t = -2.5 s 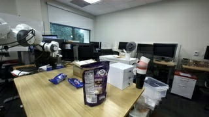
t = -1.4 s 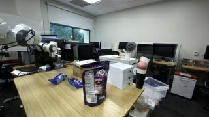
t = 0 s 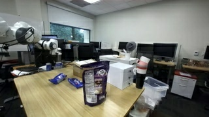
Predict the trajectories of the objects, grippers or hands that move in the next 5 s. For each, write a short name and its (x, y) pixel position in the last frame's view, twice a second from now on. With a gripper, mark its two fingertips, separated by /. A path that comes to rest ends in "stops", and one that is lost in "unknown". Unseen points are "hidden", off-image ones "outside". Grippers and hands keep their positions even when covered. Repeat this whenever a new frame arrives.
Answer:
gripper: (53, 69)/(53, 69) (57, 65)/(56, 65) (59, 65)/(59, 65) (60, 66)/(60, 66) (60, 66)/(60, 66) (58, 68)/(56, 67) (56, 69)/(54, 69) stops

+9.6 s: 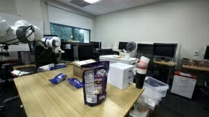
gripper: (56, 68)/(56, 67) (56, 68)/(56, 68) (57, 70)/(56, 70) (57, 71)/(56, 70) (57, 71)/(56, 69) (57, 71)/(56, 69) (57, 71)/(56, 69) (57, 72)/(56, 71) (56, 71)/(56, 71) stops

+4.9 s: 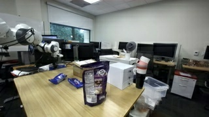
gripper: (55, 71)/(55, 71) (55, 71)/(55, 70) (58, 69)/(58, 68) (59, 67)/(59, 67) (59, 67)/(59, 67) (58, 67)/(58, 67) (53, 67)/(53, 67) (51, 66)/(50, 65) (53, 66)/(53, 65) (54, 66)/(53, 63) (59, 67)/(55, 63)

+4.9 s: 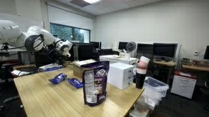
blue cookie box: (51, 67) (51, 67) (50, 68) (47, 68) (46, 69) (46, 69) (45, 69) (46, 68) (48, 67) (50, 66) (52, 65)
gripper: (58, 67)/(55, 63) (60, 68)/(56, 65) (59, 69)/(55, 66) (53, 71)/(50, 69) (52, 71)/(49, 70) (51, 71)/(50, 71) (47, 71)/(47, 71) (50, 70)/(49, 69) (51, 66)/(51, 66) (54, 64)/(53, 63) (56, 60)/(56, 60)

